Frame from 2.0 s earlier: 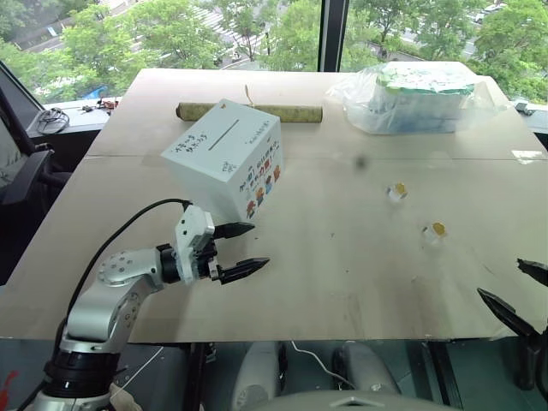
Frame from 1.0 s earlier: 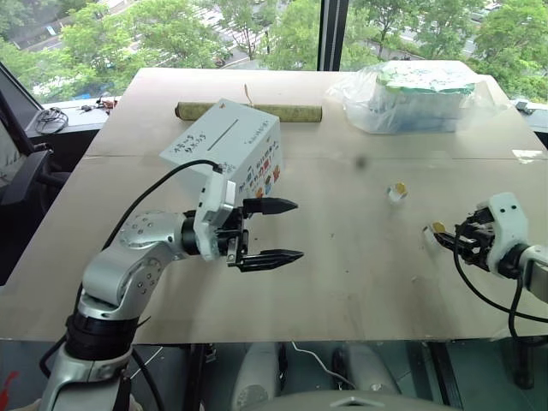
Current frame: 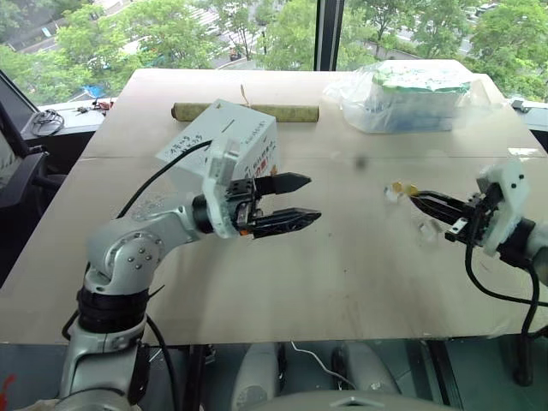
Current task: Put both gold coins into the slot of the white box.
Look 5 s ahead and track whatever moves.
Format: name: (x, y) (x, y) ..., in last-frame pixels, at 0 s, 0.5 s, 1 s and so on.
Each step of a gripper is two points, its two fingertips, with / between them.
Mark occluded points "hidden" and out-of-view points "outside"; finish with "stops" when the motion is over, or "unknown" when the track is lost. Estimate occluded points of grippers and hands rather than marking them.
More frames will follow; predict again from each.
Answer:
gold coin: (412, 191) (328, 198) (313, 179) (296, 153) hidden hidden hidden hidden hidden hidden hidden
left gripper: (312, 180)/(321, 214) (330, 180)/(334, 205) (317, 164)/(320, 177) (300, 141)/(302, 143) (260, 114)/(262, 116) (237, 122)/(240, 124) (221, 123)/(224, 125) (218, 123)/(221, 125) (219, 124)/(222, 126) (217, 124)/(220, 126) (212, 123)/(215, 125)
right gripper: (414, 193)/(410, 197) (335, 198)/(332, 206) (337, 186)/(327, 211) (342, 170)/(325, 216) (378, 148)/(359, 198) (403, 136)/(380, 192) (413, 134)/(389, 192) (414, 136)/(390, 193) stops

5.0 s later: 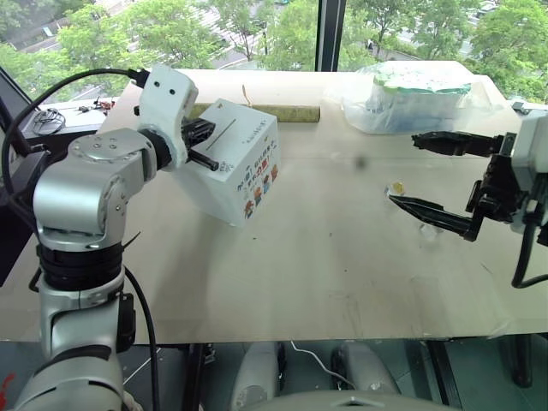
gold coin: (400, 188) (400, 188) (400, 188) (400, 188) (400, 188) (400, 188) (400, 188) (400, 188) (410, 164) (402, 187) (400, 187)
left gripper: (212, 123)/(215, 125) (218, 127)/(221, 129) (223, 127)/(226, 129) (223, 134)/(225, 136) (222, 129)/(235, 138) (291, 163)/(306, 178) (296, 187)/(307, 206) (299, 199)/(307, 220) (302, 187)/(313, 203) (303, 192)/(313, 208) (302, 192)/(312, 208)
right gripper: (412, 139)/(388, 196) (410, 145)/(388, 202) (409, 148)/(391, 206) (409, 150)/(393, 210) (412, 146)/(396, 208) (423, 172)/(397, 207) (410, 180)/(397, 194) (402, 184)/(398, 187) (409, 163)/(404, 165) (404, 183)/(400, 186) (402, 183)/(397, 186)

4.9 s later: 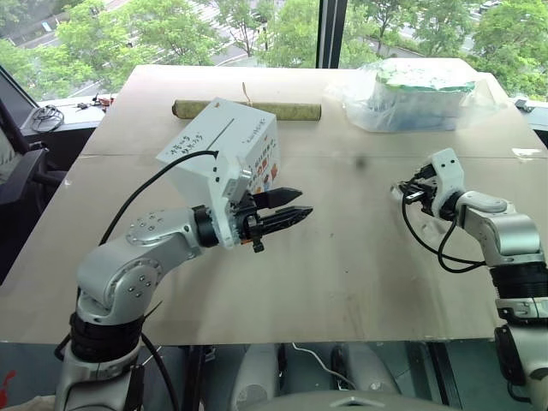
gold coin: (400, 187) hidden hidden hidden (400, 187) (401, 184) (412, 167) (392, 152) (361, 152) (331, 149) (264, 119)
left gripper: (302, 192)/(313, 208) (301, 193)/(311, 209) (301, 196)/(312, 213) (301, 196)/(312, 213) (301, 197)/(312, 215) (302, 198)/(312, 217) (305, 190)/(315, 208) (317, 177)/(326, 190) (331, 164)/(337, 172) (331, 154)/(336, 158) (263, 123)/(267, 126)
right gripper: (402, 183)/(398, 186) (401, 183)/(393, 188) (403, 181)/(389, 189) (406, 178)/(391, 187) (409, 180)/(395, 187) (405, 181)/(401, 183) (413, 162)/(409, 165) (396, 145)/(392, 150) (365, 143)/(362, 150) (350, 144)/(346, 155) (395, 142)/(381, 178)

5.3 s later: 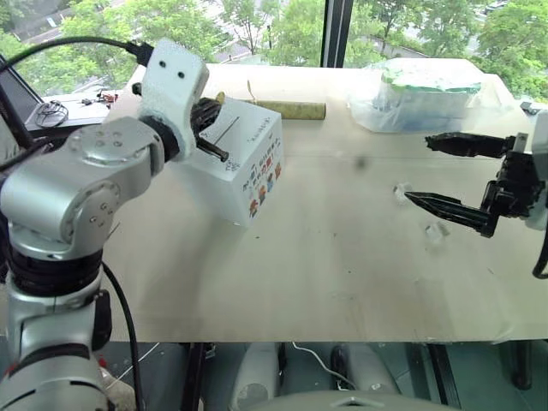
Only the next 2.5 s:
gold coin: (219, 99) (216, 125) (221, 129) (220, 128) (223, 129) hidden
left gripper: (218, 102)/(222, 104) (216, 128)/(220, 131) (221, 132)/(224, 135) (220, 132)/(224, 134) (223, 133)/(226, 135) (217, 131)/(227, 136)
right gripper: (425, 140)/(404, 193) (420, 139)/(403, 197) (422, 144)/(405, 202) (421, 149)/(406, 208) stops

